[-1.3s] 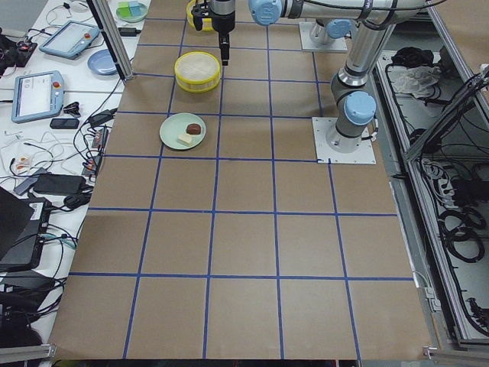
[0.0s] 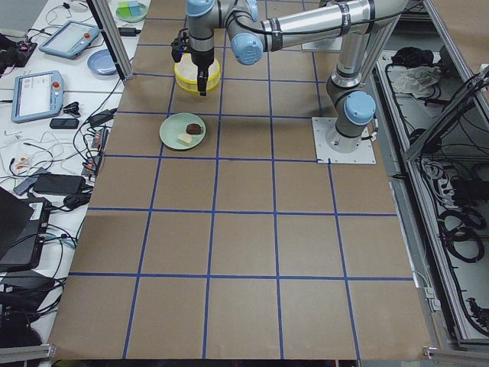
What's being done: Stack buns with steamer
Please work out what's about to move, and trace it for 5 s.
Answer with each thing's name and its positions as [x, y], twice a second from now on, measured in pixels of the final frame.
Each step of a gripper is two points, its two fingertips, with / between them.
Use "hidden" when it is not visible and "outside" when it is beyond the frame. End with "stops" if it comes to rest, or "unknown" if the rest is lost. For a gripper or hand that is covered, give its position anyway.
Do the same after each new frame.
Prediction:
pale cream bun: [185, 139] [185, 139] [185, 139] [179, 130] [174, 121] [171, 105] [179, 77] [191, 73] hidden hidden hidden
yellow steamer tier: [206, 15] [206, 15] [206, 15] [207, 15] [207, 15] [208, 13] [207, 6] [207, 7] [205, 12] [203, 17] [201, 28]
left gripper: [202, 96]/[202, 89] [188, 118]/[189, 112] [175, 140]/[176, 133] [173, 132]/[174, 125] [172, 124]/[173, 117] [172, 109]/[173, 103] [180, 82]/[181, 76] [191, 76]/[192, 70] [190, 81]/[190, 75] [185, 90]/[186, 83] [185, 103]/[186, 95]
right gripper: outside outside outside outside outside [209, 3]/[209, 1] outside outside outside [207, 9]/[207, 6] [206, 16]/[206, 13]

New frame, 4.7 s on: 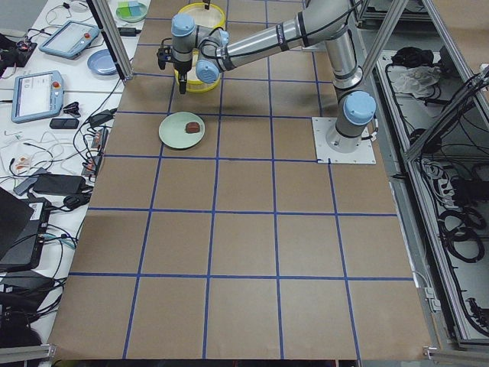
brown bun: [193, 128] [193, 128] [193, 128] [190, 115] [186, 90] [181, 65] [186, 64] [191, 63] stops
yellow steamer tier: [202, 20] [200, 35] [197, 49] [197, 57] stops
left gripper: [183, 94]/[183, 87] [188, 111]/[188, 102] [193, 127]/[192, 118] [193, 122]/[192, 113] [189, 96]/[188, 88] [184, 69]/[184, 63] [189, 63]/[189, 57] [194, 57]/[193, 51] [198, 58]/[197, 51] [200, 65]/[200, 58] [202, 72]/[202, 66]
right gripper: [207, 9]/[207, 6] [206, 23]/[206, 20] [205, 37]/[205, 34] [204, 44]/[204, 41] [204, 46]/[204, 42] [205, 47]/[205, 44] outside outside outside outside outside

